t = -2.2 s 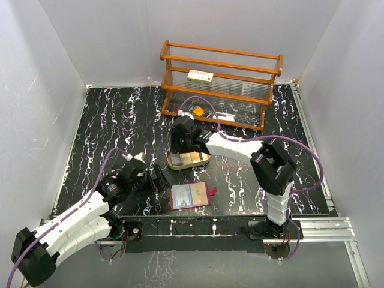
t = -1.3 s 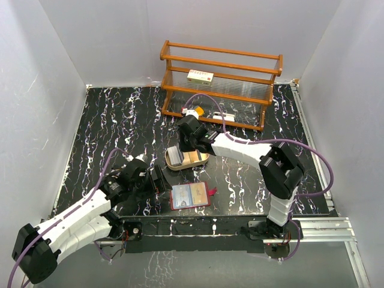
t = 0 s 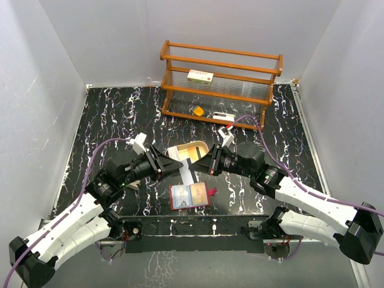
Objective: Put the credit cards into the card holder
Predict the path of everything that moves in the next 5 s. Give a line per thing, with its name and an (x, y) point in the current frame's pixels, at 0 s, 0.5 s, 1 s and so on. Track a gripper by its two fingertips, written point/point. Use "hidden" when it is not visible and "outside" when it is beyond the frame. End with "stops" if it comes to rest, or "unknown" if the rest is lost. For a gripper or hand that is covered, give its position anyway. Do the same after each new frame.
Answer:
grey card with black stripe: (188, 172) (187, 173) (182, 184) (181, 192) (183, 196) (184, 196) stops
robot's left gripper: (179, 168)/(182, 164) (181, 166)/(181, 166) (176, 177)/(177, 177) (177, 185)/(178, 185) (179, 188)/(180, 188) (181, 188)/(181, 188) stops
robot's right gripper: (189, 166)/(190, 166) (189, 168)/(191, 169) (205, 175)/(214, 177) (212, 181)/(222, 182) (212, 186)/(219, 186) (215, 188)/(217, 188) (215, 189)/(217, 189) (216, 190)/(218, 190) (215, 190)/(216, 190) stops

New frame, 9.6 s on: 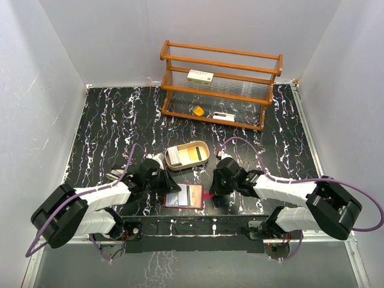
grey card with black stripe: (184, 195) (185, 196) (186, 196) (187, 196) (190, 196) (191, 196) stops
robot's left gripper: (180, 189)/(180, 189) (181, 190)/(185, 188) (176, 189)/(184, 185) (178, 192)/(186, 188) (184, 194)/(192, 190) (188, 193)/(196, 188) (180, 196)/(191, 189) (184, 194)/(195, 188) (189, 194)/(199, 187) (175, 191)/(190, 185) (162, 197)/(179, 191)

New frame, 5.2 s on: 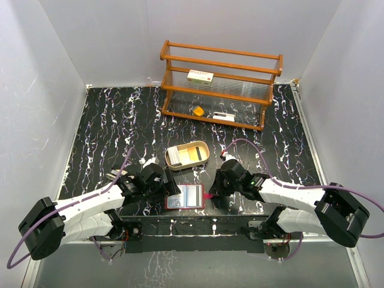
red card holder: (185, 197) (192, 196) (195, 196) stops
robot's left gripper: (163, 197)/(180, 191) (173, 196)/(186, 190) (187, 191)/(196, 186) (190, 195)/(197, 192) (191, 194)/(195, 192) (191, 195)/(194, 194) stops
robot's right gripper: (210, 192)/(211, 192) (209, 192)/(211, 192) (206, 193)/(208, 193) (207, 188)/(208, 188) (207, 187)/(209, 187) (205, 188)/(211, 189) (204, 192)/(214, 193) (198, 191)/(206, 192) (201, 189)/(206, 190) (200, 188)/(210, 189) (197, 189)/(203, 189)

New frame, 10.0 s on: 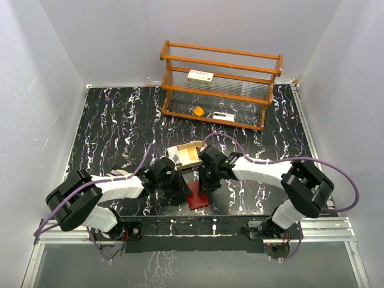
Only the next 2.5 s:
robot's left gripper: (190, 194)/(192, 193) (190, 194)/(192, 193) (190, 193)/(192, 192) (178, 179)/(186, 176) (160, 155)/(181, 150) (147, 155)/(166, 152)
robot's right gripper: (199, 194)/(201, 194) (199, 195)/(201, 195) (199, 195)/(201, 194) (199, 179)/(206, 178) (204, 155)/(227, 154) (217, 151)/(238, 153)

